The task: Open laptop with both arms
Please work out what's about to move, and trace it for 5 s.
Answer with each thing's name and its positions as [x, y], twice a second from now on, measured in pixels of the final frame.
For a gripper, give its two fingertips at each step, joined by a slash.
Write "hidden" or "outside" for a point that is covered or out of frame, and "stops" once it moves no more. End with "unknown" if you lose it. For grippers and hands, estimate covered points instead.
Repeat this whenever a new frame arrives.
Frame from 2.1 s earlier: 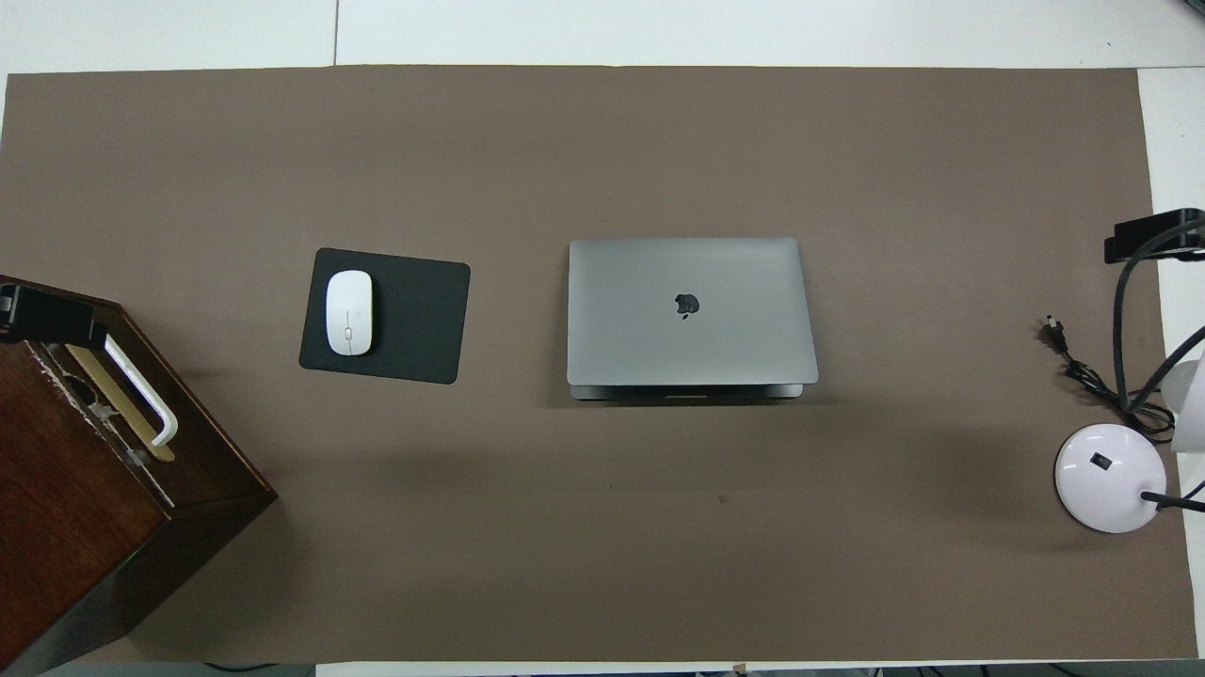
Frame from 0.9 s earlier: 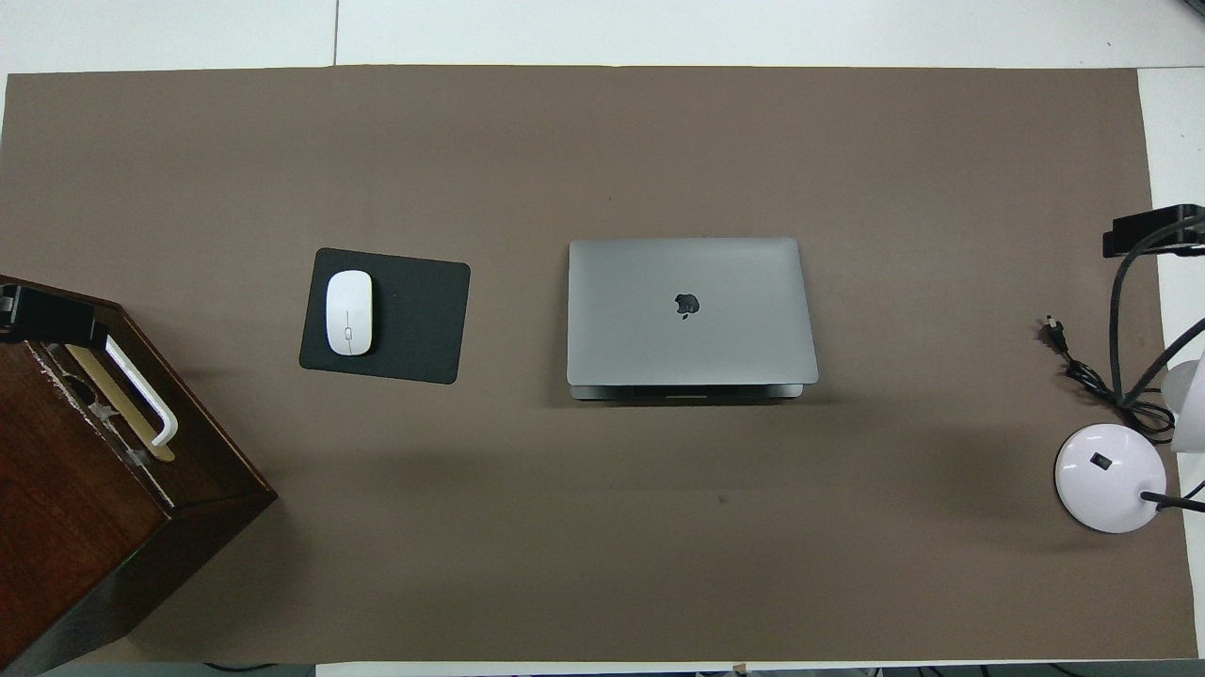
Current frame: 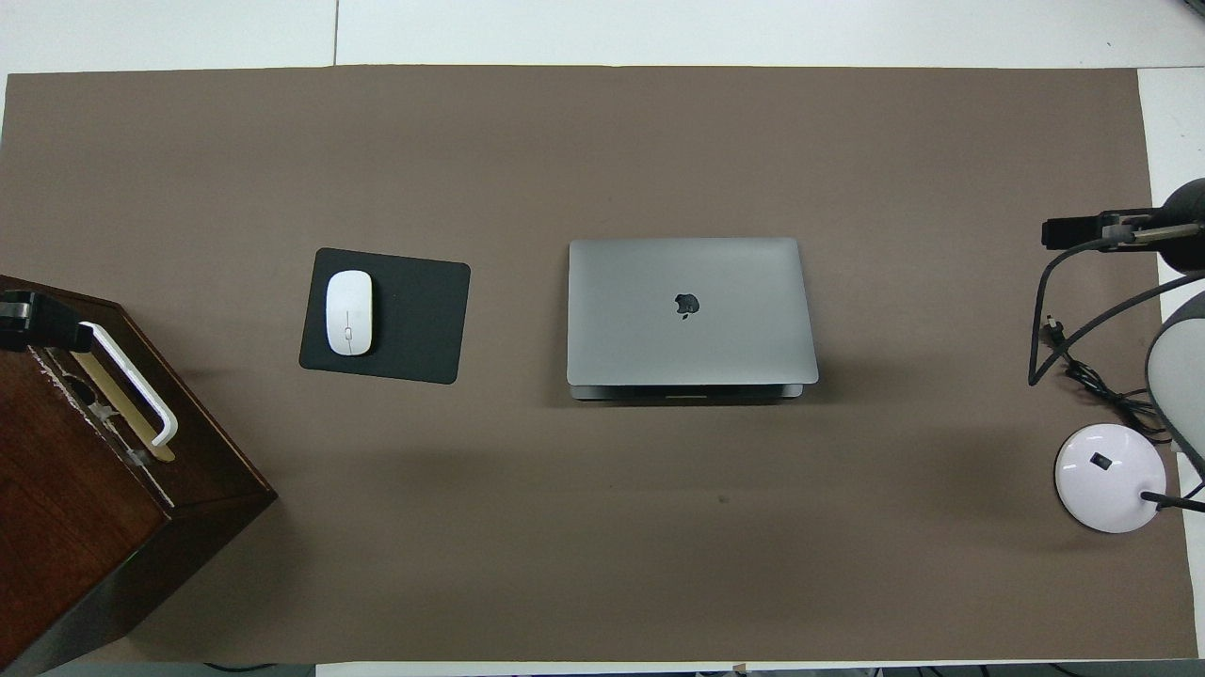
robot's left gripper: [76, 336]/[3, 336] [48, 323]/[46, 323] [158, 300]/[157, 300] [281, 324]/[280, 324] [384, 359]/[383, 359] [453, 382]/[452, 381] [508, 383]/[507, 383] [540, 383]/[540, 383] [561, 372]/[561, 372] [571, 362]/[570, 361] [575, 360]/[575, 360]
robot's right gripper: [1146, 225]/[1052, 230] [1128, 228]/[1038, 231] [1083, 243]/[1006, 235] [985, 245]/[921, 229] [876, 272]/[816, 248] [819, 286]/[764, 256] [780, 287]/[723, 261] [775, 301]/[715, 287] [806, 332]/[745, 322] [784, 370]/[728, 357] [753, 411]/[713, 381]

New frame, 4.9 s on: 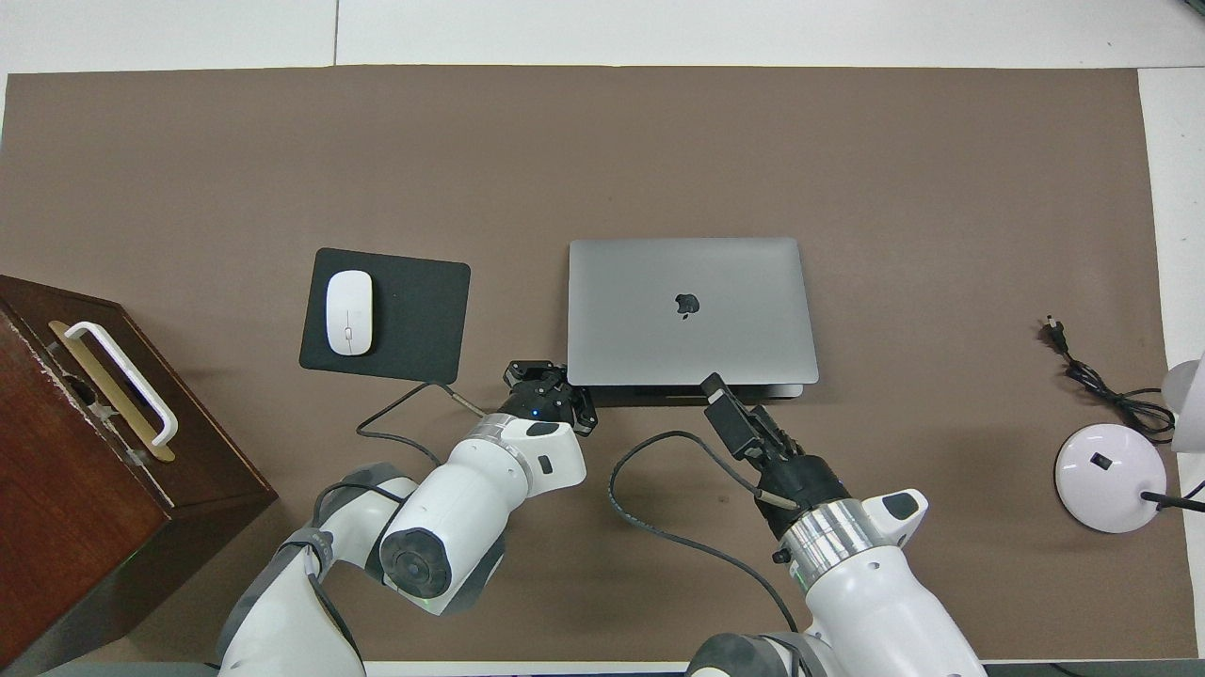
robot's right gripper: [751, 407]/[709, 379] [750, 422]/[716, 385] [735, 426]/[705, 384] [725, 401]/[697, 356] [724, 381]/[697, 334] [723, 376]/[695, 329] [693, 396]/[664, 349] [695, 395]/[666, 349] [709, 387]/[680, 340] [698, 369]/[670, 321] [686, 334]/[660, 283]

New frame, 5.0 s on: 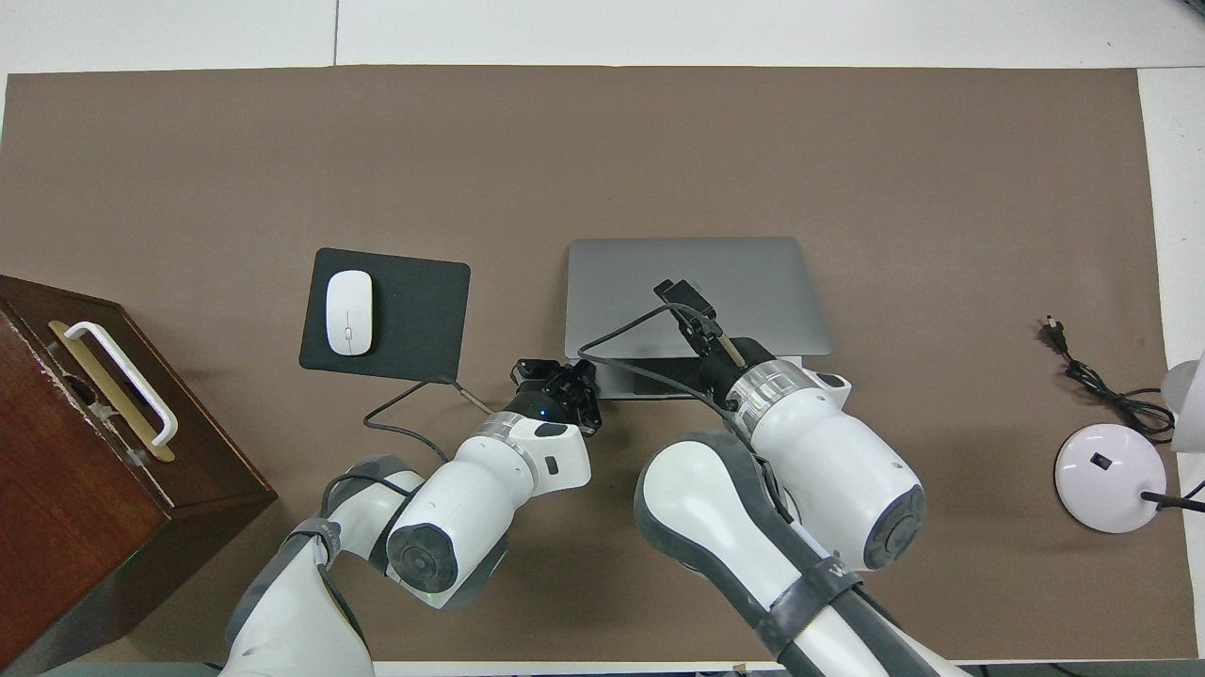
silver laptop: [693, 318] [693, 316] [691, 306] [691, 292] [691, 283] stops
robot's left gripper: [581, 360]/[581, 359] [582, 358]/[582, 357] [582, 358]/[582, 357] [582, 358]/[582, 357] [582, 358]/[582, 357] [582, 357]/[582, 356] [595, 340]/[594, 340] [599, 337]/[599, 336] [585, 336]/[584, 336] [493, 320]/[492, 320] [291, 309]/[288, 309]
robot's right gripper: [685, 331]/[659, 281] [676, 279]/[650, 226] [684, 235]/[656, 180] [706, 183]/[677, 126] [738, 159]/[706, 104] [771, 177]/[726, 135] [789, 179]/[736, 146] [806, 193]/[745, 166] [943, 223]/[868, 204] [1166, 271]/[1069, 274] outside/[1105, 305]

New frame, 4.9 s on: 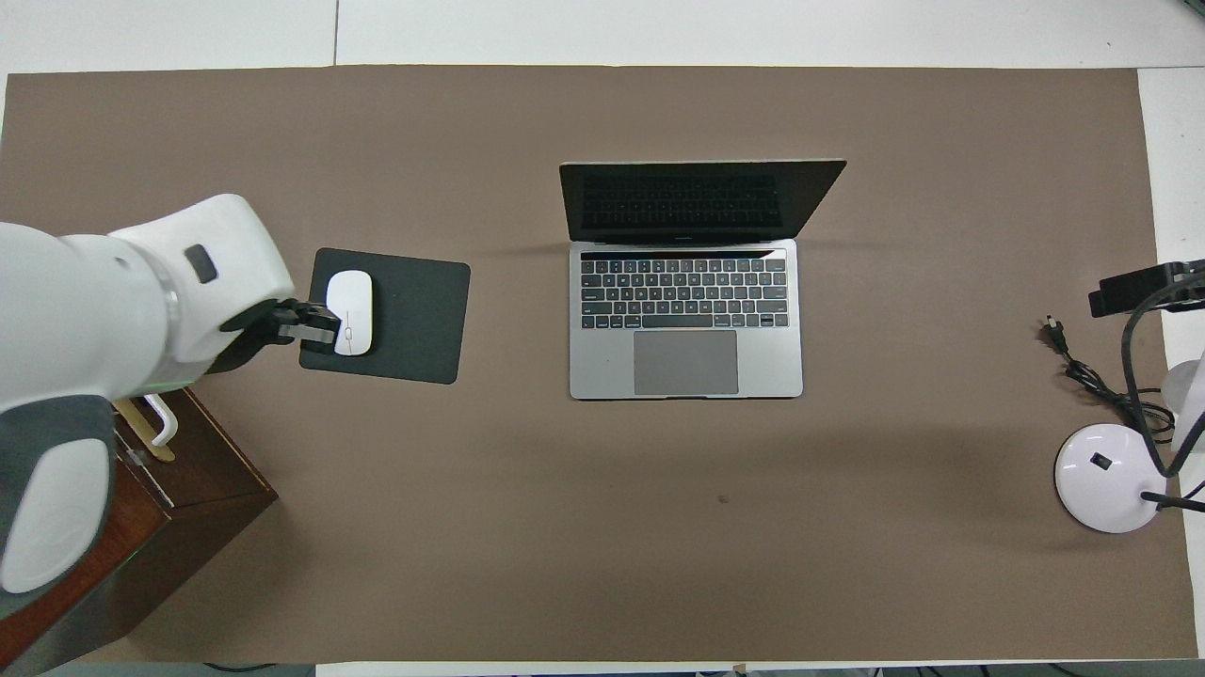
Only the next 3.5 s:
robot's left gripper: [334, 312]/[333, 312] [196, 310]/[126, 300] [74, 310]/outside [48, 317]/outside [101, 317]/outside [104, 323]/outside stops
robot's right gripper: outside/[1101, 302] outside/[1105, 318] [1202, 316]/[1096, 329] [1180, 318]/[1079, 329] [1186, 315]/[1082, 322] [1188, 316]/[1082, 317] [1195, 312]/[1088, 313] [1203, 309]/[1094, 310]

